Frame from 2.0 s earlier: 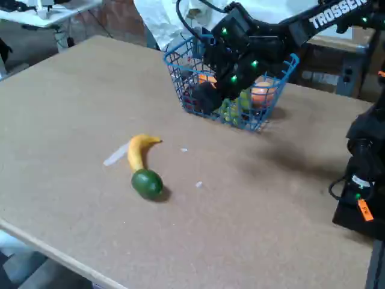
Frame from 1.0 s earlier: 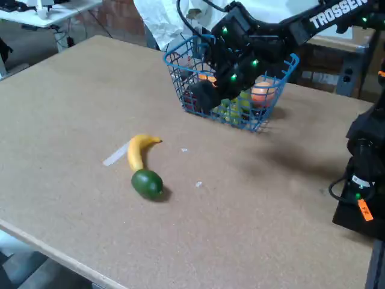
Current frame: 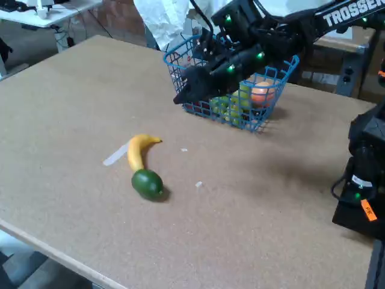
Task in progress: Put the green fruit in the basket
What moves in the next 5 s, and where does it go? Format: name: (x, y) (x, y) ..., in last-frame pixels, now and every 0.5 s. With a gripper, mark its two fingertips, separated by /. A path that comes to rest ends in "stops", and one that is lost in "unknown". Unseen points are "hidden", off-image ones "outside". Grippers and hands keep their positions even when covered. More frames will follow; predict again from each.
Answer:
green lime: (147, 184) (147, 184) (147, 184) (147, 184) (147, 184) (147, 184) (148, 184) (148, 184) (150, 180) (151, 157) (157, 127)
gripper: (174, 102)/(186, 100) (162, 117)/(181, 107) (144, 151)/(165, 137) (147, 178)/(169, 162) (142, 183)/(165, 166) (140, 190)/(161, 173) (133, 192)/(155, 176) (135, 186)/(145, 179) (138, 186)/(149, 179) (140, 175)/(151, 168) (140, 124)/(152, 118)

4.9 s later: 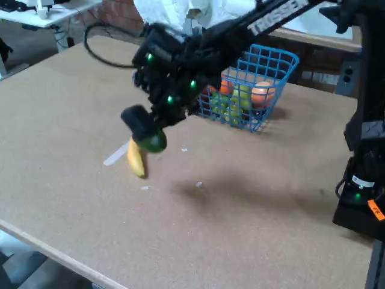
green lime: (151, 138) (183, 84) (214, 31) (236, 27) (238, 53) (234, 77) (241, 90) (250, 116) stops
gripper: (137, 136)/(149, 131) (165, 70)/(179, 65) (203, 21)/(218, 19) (234, 17)/(248, 18) (228, 56)/(240, 56) (226, 77)/(238, 76) (218, 76)/(243, 73) (217, 63)/(242, 61) (216, 36)/(241, 34) (190, 38)/(215, 34) (181, 41)/(206, 36)

